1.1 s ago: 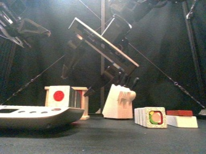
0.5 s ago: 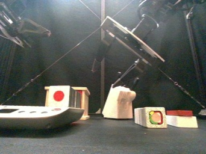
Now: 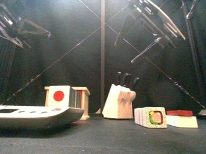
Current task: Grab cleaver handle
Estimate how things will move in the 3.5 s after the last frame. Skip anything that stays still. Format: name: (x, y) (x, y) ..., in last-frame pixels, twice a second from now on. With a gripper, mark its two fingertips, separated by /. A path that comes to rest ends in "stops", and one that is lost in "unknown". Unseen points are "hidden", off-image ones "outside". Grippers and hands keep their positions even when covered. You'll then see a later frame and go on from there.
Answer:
left gripper: (50, 35)/(31, 48) (50, 36)/(31, 48) (50, 37)/(30, 49) (50, 37)/(30, 49) (50, 38)/(30, 49) stops
right gripper: (115, 45)/(132, 62) (121, 37)/(138, 52) (124, 34)/(140, 47) (124, 37)/(139, 47) (121, 47)/(133, 53) (114, 64)/(124, 68) (113, 73)/(122, 76) (115, 78)/(121, 80)

